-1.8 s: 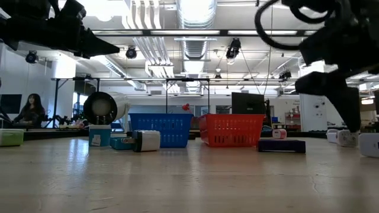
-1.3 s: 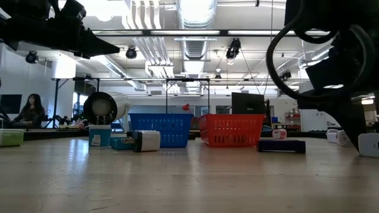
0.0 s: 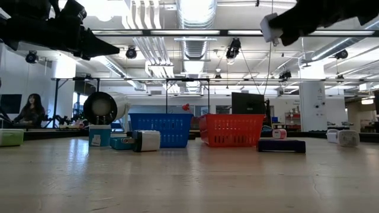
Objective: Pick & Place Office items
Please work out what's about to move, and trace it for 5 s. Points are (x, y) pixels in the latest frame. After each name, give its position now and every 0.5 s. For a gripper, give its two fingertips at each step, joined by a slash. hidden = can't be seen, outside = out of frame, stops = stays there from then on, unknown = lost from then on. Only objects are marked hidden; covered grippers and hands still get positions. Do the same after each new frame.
white charger plug: (271, 28) (294, 21) (296, 38) (295, 48) (293, 53) (280, 63) (249, 82) (223, 100) (226, 118) (242, 139) (243, 139)
robot's right gripper: (269, 24)/(264, 31) (293, 15)/(287, 23) (295, 38)/(291, 43) (292, 45)/(288, 49) (291, 48)/(287, 51) (283, 48)/(280, 53) (244, 73)/(244, 76) (216, 103)/(217, 103) (220, 122)/(220, 120) (221, 128)/(221, 125) (214, 65)/(213, 69)

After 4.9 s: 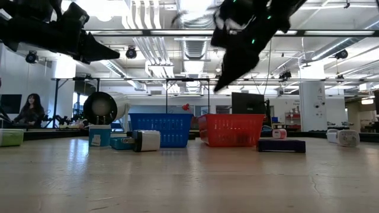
robot's left gripper: (120, 55)/(120, 55) (120, 55)/(120, 55) (120, 56)/(120, 55) (120, 56)/(120, 55) (120, 55)/(120, 55) (120, 55)/(120, 55) (120, 55)/(120, 55) (121, 51)/(121, 51) (121, 50)/(121, 50) (148, 40)/(148, 39) (189, 93)/(189, 93)
robot's right gripper: (215, 88)/(215, 89) (250, 13)/(247, 18) (289, 12)/(289, 12) (297, 18)/(297, 18) (297, 22)/(297, 22) (295, 30)/(295, 30) (292, 40)/(292, 40) (290, 49)/(290, 49) (290, 57)/(290, 57) (290, 43)/(290, 43) (290, 50)/(290, 50)

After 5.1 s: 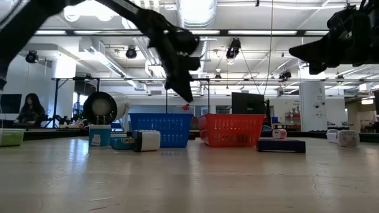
small black box: (188, 136) (188, 136) (188, 136) (188, 136) (188, 136) (188, 136) (188, 136) (189, 135) (191, 129) (175, 71) (149, 26)
robot's left gripper: (191, 103)/(192, 102) (190, 116)/(198, 113) (181, 123)/(191, 124) (180, 131)/(190, 132) (181, 132)/(192, 132) (180, 137)/(191, 138) (182, 136)/(192, 137) (185, 137)/(192, 136) (188, 128)/(194, 127) (182, 73)/(185, 68) (147, 28)/(144, 15)

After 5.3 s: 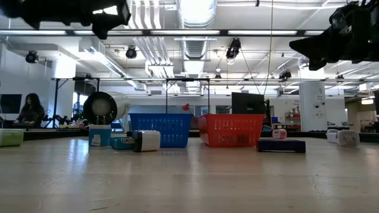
small black box: (123, 12) (108, 19) (106, 32) (105, 33) (105, 34) (105, 35) (105, 34) (115, 35) (130, 36) (159, 70) (166, 109)
robot's left gripper: (127, 17)/(119, 4) (114, 26)/(102, 14) (112, 35)/(98, 25) (112, 38)/(97, 29) (112, 39)/(97, 30) (112, 38)/(97, 30) (112, 38)/(97, 30) (113, 38)/(99, 27) (133, 40)/(124, 27) (165, 75)/(155, 62) (175, 123)/(170, 118)
robot's right gripper: (290, 45)/(290, 45) (291, 34)/(291, 34) (286, 44)/(286, 44) (284, 47)/(284, 47) (283, 48)/(283, 48) (282, 51)/(282, 51) (282, 50)/(282, 50) (281, 54)/(281, 54) stops

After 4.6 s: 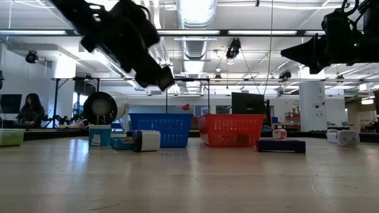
small black box: (165, 78) (166, 117) (166, 133) (168, 135) (169, 137) stops
robot's left gripper: (170, 86)/(162, 74) (174, 127)/(170, 123) (174, 130)/(169, 125) (175, 127)/(171, 123) (173, 124)/(169, 119) (170, 118)/(164, 113) (169, 37)/(163, 25) (124, 39)/(122, 36) (116, 41)/(115, 41) (114, 31)/(114, 31) (113, 46)/(113, 45)
robot's right gripper: (281, 54)/(281, 54) (281, 54)/(281, 54) (281, 54)/(281, 54) (281, 54)/(281, 54) (281, 54)/(281, 54) (281, 53)/(281, 53) (281, 53)/(281, 53) (281, 56)/(281, 56) (279, 63)/(279, 63) stops

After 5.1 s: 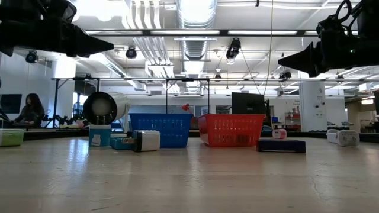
robot's right gripper: (278, 63)/(278, 63) (278, 63)/(278, 63) (278, 61)/(278, 61) (278, 61)/(278, 61) (279, 57)/(279, 57) (276, 64)/(276, 64) (272, 80)/(272, 80) (278, 108)/(278, 108) (285, 115)/(281, 116) (282, 121)/(272, 121) (283, 131)/(273, 130)

